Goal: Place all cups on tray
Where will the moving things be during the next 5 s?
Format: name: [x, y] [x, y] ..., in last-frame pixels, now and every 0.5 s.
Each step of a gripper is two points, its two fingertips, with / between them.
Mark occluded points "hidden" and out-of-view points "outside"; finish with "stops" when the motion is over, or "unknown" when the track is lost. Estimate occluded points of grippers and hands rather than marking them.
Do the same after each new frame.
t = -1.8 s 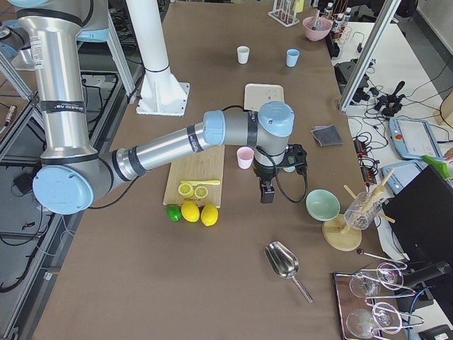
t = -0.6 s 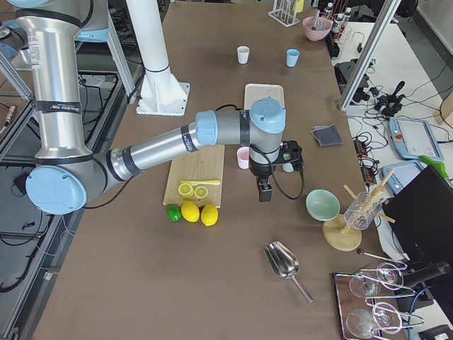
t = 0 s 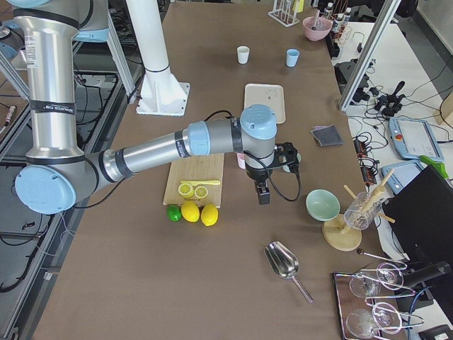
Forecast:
pink cup: [245, 157] [245, 157] [245, 157] [245, 157] [245, 157] [245, 155] [244, 151] hidden hidden [255, 108] [255, 108]
cream cup: [243, 55] [243, 55] [243, 55] [243, 55] [243, 55] [243, 55] [243, 55] [243, 55] [244, 56] [249, 61] [254, 74]
left gripper: [264, 204]/[264, 201] [264, 199]/[264, 196] [263, 194]/[263, 191] [262, 188]/[261, 185] [256, 177]/[256, 173] [252, 168]/[251, 165] [250, 162]/[249, 159] [256, 135]/[256, 132] [260, 116]/[260, 113] [259, 111]/[259, 109] [272, 120]/[272, 117]
right gripper: outside outside outside [255, 14]/[257, 14] [254, 25]/[256, 25] [253, 33]/[255, 33] [251, 38]/[253, 38] [245, 46]/[247, 46] [244, 53]/[246, 53] [249, 56]/[251, 56] [254, 69]/[256, 69]

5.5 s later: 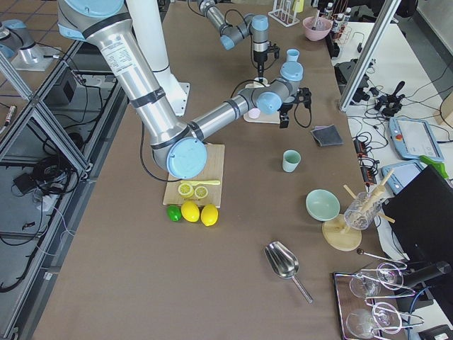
green cup: [291, 161] [290, 161] [289, 161] [289, 155] [288, 128] [284, 113] [278, 111] [273, 109] stops
blue cup: [292, 57] [292, 57] [292, 57] [292, 57] [292, 57] [292, 57] [292, 57] [292, 57] [289, 67] [285, 76] [283, 81]
left gripper: [284, 128]/[284, 125] [287, 144]/[287, 141] [289, 160]/[289, 157] [292, 167]/[292, 163] [291, 135]/[291, 132] [288, 118]/[288, 115] [281, 115]/[281, 113] [276, 113]/[276, 110] [286, 131]/[286, 128] [296, 149]/[296, 146] [299, 160]/[299, 157]
right gripper: [260, 81]/[262, 81] [270, 67]/[272, 67] [281, 52]/[283, 52] [290, 40]/[292, 40] [291, 42]/[293, 42] [291, 45]/[294, 45] [291, 50]/[293, 50] [291, 54]/[293, 54] [288, 63]/[290, 63] [285, 71]/[287, 71] [282, 63]/[284, 63]

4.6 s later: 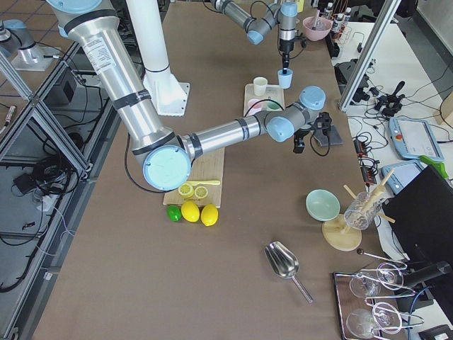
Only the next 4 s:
blue cup: [285, 79] [282, 82] [280, 86] [278, 90] stops
left gripper: [298, 153]/[298, 150] [299, 163]/[299, 160] [300, 172]/[300, 169] [301, 182]/[301, 179] [295, 214]/[295, 211] [288, 234]/[288, 231] [285, 239]/[285, 236] [283, 244]/[283, 241] [281, 249]/[281, 246]
right gripper: [284, 74]/[286, 74] [281, 60]/[283, 60] [278, 46]/[280, 46] [275, 32]/[277, 32] [270, 12]/[272, 12] outside outside outside outside

